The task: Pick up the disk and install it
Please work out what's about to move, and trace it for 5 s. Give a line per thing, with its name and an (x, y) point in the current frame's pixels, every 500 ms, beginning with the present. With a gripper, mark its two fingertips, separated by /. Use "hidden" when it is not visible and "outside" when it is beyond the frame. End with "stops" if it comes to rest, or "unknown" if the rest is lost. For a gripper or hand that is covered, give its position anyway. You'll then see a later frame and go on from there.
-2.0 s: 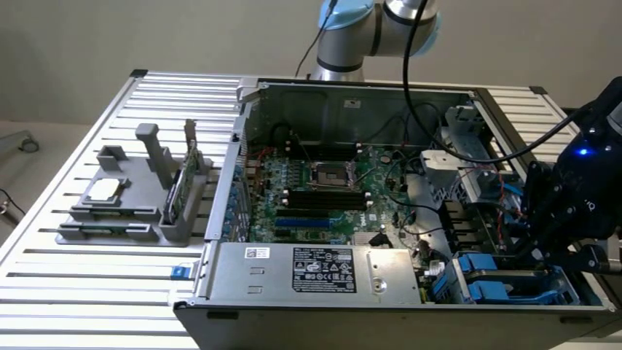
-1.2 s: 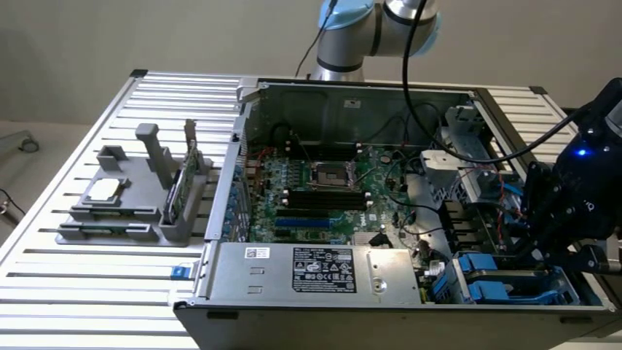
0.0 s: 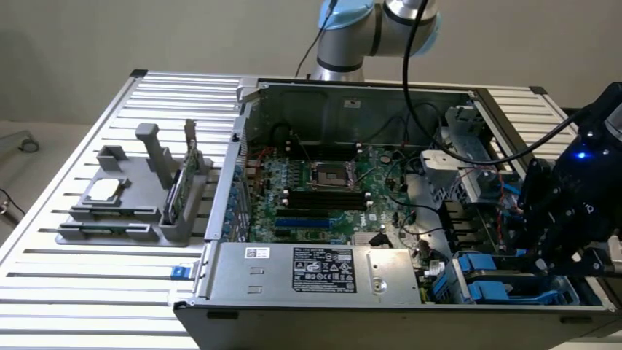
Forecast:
gripper: (521, 269)/(514, 251) (524, 275)/(512, 245) (527, 273)/(514, 243) (532, 268)/(519, 237) (539, 263)/(525, 232) (543, 260)/(528, 229) (546, 257)/(531, 226) (541, 257)/(526, 225) (531, 257)/(517, 225) (522, 257)/(509, 225) (519, 256)/(507, 224)

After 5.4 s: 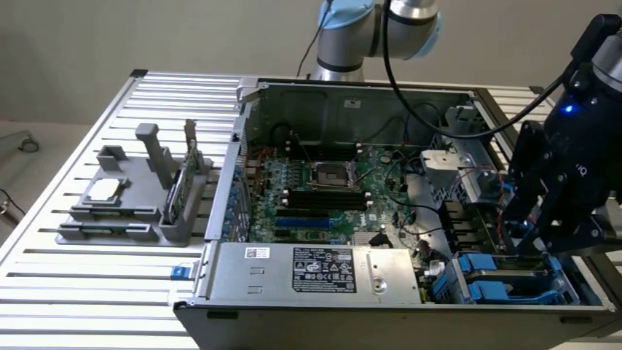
gripper: (519, 254)/(506, 223) (515, 252)/(503, 221) (514, 253)/(502, 222) (511, 255)/(499, 224) (510, 254)/(498, 224) (509, 253)/(498, 224) (506, 247)/(499, 230) stops

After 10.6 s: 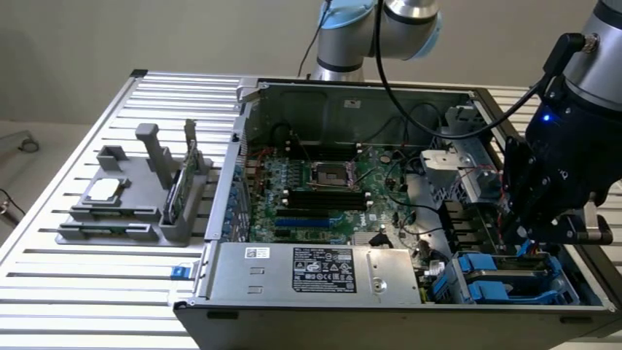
gripper: (506, 242)/(504, 237) (505, 243)/(503, 238) (504, 246)/(502, 241) (504, 250)/(501, 245) (504, 254)/(502, 249) (503, 256)/(501, 252) stops

